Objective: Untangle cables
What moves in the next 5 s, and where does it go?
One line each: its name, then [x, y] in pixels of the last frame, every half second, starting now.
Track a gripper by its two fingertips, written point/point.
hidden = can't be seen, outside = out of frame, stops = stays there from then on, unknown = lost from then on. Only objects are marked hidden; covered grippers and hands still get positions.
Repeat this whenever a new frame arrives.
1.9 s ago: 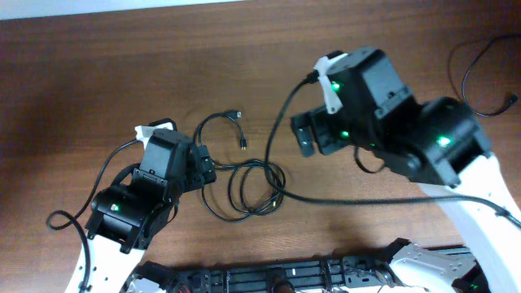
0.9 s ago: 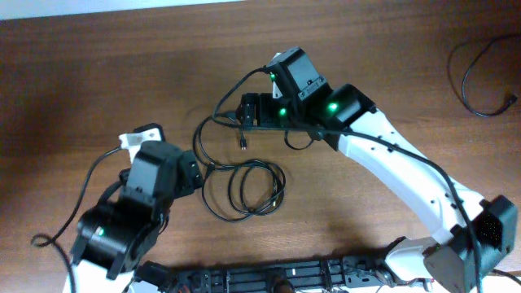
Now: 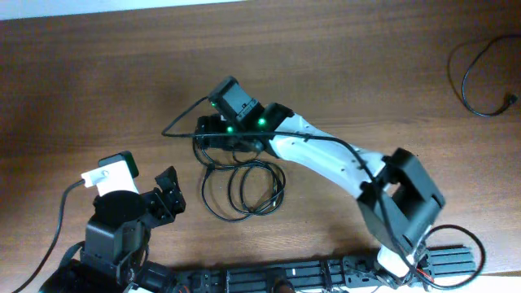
thick black cable: [240, 173] [240, 173] [218, 167] [204, 128] [210, 95] [224, 93] [225, 96] [225, 95] [222, 87] [240, 82] [253, 74]
thin black cable: [247, 183] [247, 183] [224, 178] [209, 145] [215, 124] [228, 120] [233, 124] [234, 121] [229, 108] [213, 124] [198, 140]
robot's left gripper: [134, 181]/[174, 171] [138, 181]/[178, 172] [141, 182]/[182, 173] [141, 182]/[182, 173] [139, 182]/[183, 172] [149, 161]/[197, 159] [203, 138]/[244, 160] [225, 135]/[260, 154] [239, 153]/[239, 153] [192, 158]/[192, 158] [151, 152]/[151, 152]
robot's right gripper: [193, 139]/[222, 141] [191, 151]/[210, 151] [184, 127]/[184, 127] [178, 75]/[178, 75] [176, 18]/[176, 18] outside [193, 3]/[193, 3] outside outside outside outside

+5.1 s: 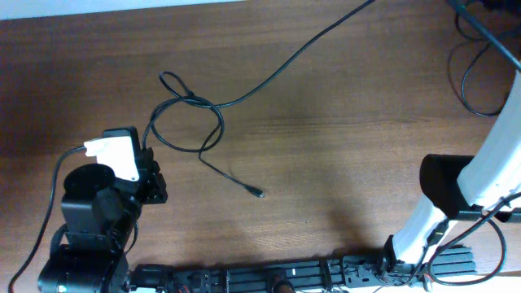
thick black cable: [256, 72] [293, 67] [210, 79] [127, 91] [122, 120] [180, 128] [190, 113] [190, 108] [190, 106] [194, 107] [214, 65]
thin black cable: [195, 142] [169, 120] [165, 125] [161, 131] [171, 140] [196, 129] [205, 117] [205, 116] [205, 116] [215, 116] [260, 88]
robot's left gripper: [151, 151]/[151, 151] [123, 129]/[123, 129] [67, 118]/[67, 118] [90, 107]/[90, 107] [125, 101]/[128, 101] [158, 82]/[164, 84] [150, 56]/[157, 58] [151, 55]/[158, 58] [159, 49]/[166, 51] [153, 53]/[181, 61] [151, 79]/[192, 88]
robot's right gripper: outside outside outside outside outside [270, 49]/[294, 33] [239, 85]/[254, 61] [216, 109]/[225, 84] [202, 96]/[206, 74] [197, 71]/[197, 71] [220, 21]/[220, 21]

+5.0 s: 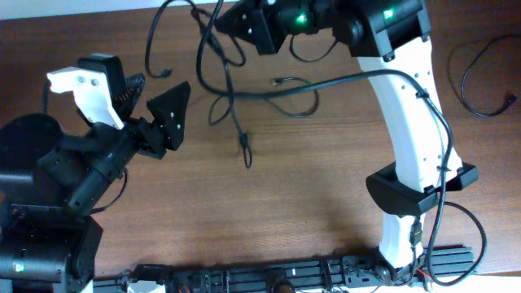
thick black cable: [214, 65] [216, 50] [228, 57] [230, 61] [239, 64] [249, 67] [260, 68] [301, 58] [351, 47] [397, 43] [405, 63]
thin black cable: [260, 88] [275, 73] [275, 70] [275, 85] [279, 91] [282, 97] [285, 102] [274, 101] [260, 99] [239, 98] [206, 100]
robot's left gripper: [151, 79]/[192, 88] [166, 110]/[204, 126] [207, 103]/[224, 111] [231, 86]/[248, 103] [249, 99]/[249, 100] [243, 105]/[244, 105] [243, 107]/[244, 108] [241, 106]/[243, 107] [250, 93]/[252, 94] [206, 69]/[207, 70] [167, 53]/[168, 54]
robot's right gripper: [220, 21]/[220, 21] outside outside outside outside outside outside outside outside outside [456, 3]/[456, 3]

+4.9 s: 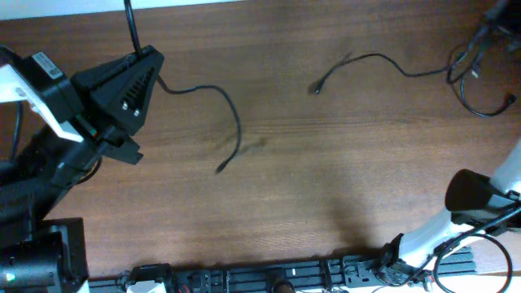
thick black cable: [423, 63] [334, 63] [327, 61] [346, 63] [424, 78] [472, 115] [460, 146] [460, 146] [460, 146] [460, 146] [468, 138]
thin black cable: [204, 98] [218, 110] [217, 115] [224, 113] [228, 115] [229, 119] [223, 126] [202, 151] [228, 168] [255, 185] [272, 194]
robot's left gripper: [165, 53]/[165, 54] [177, 48]/[178, 49] [184, 53]/[185, 54] [196, 61]/[196, 62] [199, 67]/[199, 68] [202, 72]/[202, 73] [202, 86]/[203, 88] [203, 91]/[204, 93] [206, 97]/[207, 100] [210, 107]/[211, 112] [209, 103]/[213, 116]
robot's right gripper: [484, 12]/[484, 12] outside outside outside outside outside outside [490, 89]/[510, 110] [485, 129]/[503, 154] [459, 159]/[470, 184] [449, 166]/[455, 179]

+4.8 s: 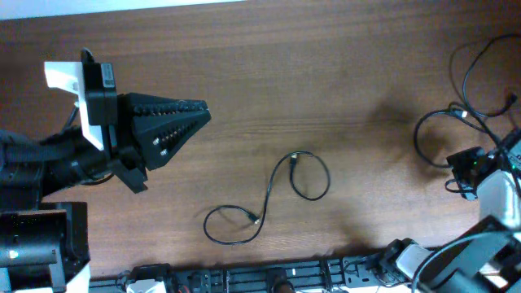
thick black cable: [460, 146] [479, 124] [499, 102] [495, 105] [476, 125] [472, 129] stops
thin black cable: [270, 195] [274, 191] [277, 187] stops
curved black cable: [487, 78] [492, 80] [498, 82] hidden hidden [502, 88] stops
robot's left gripper: [210, 107]/[212, 113] [209, 103]/[213, 117] [210, 107]/[214, 120] [214, 117]/[216, 130] [213, 118]/[217, 133] [213, 117]/[218, 139] [197, 126]/[208, 135] [177, 185]/[188, 190] [192, 202]/[203, 205] [189, 199]/[206, 203] [187, 191]/[205, 196]
robot's right gripper: [455, 161]/[463, 181] [449, 162]/[449, 162] [518, 87]/[518, 87] outside [419, 57]/[441, 76] [326, 112]/[354, 105] [300, 169]/[313, 140] [291, 193]/[296, 151] [306, 207]/[321, 162] [300, 213]/[322, 177] [278, 223]/[286, 186]

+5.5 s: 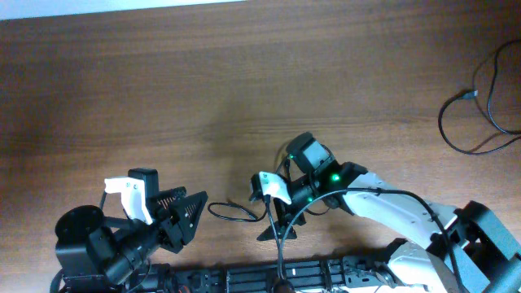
thick black cable: [472, 129] [472, 129] [472, 129] [472, 129] [472, 129] [475, 133] [481, 144] stops
thin black cable: [278, 185] [278, 184] [277, 167] [274, 126] [346, 95] [475, 112] [489, 130] [497, 101] [491, 100] stops
robot's right gripper: [258, 239]/[250, 202] [252, 237]/[246, 212] [235, 208]/[235, 207] [228, 129]/[228, 129] [325, 47]/[325, 47] outside outside outside [471, 132]/[496, 158] [498, 150]/outside [504, 166]/[507, 170]

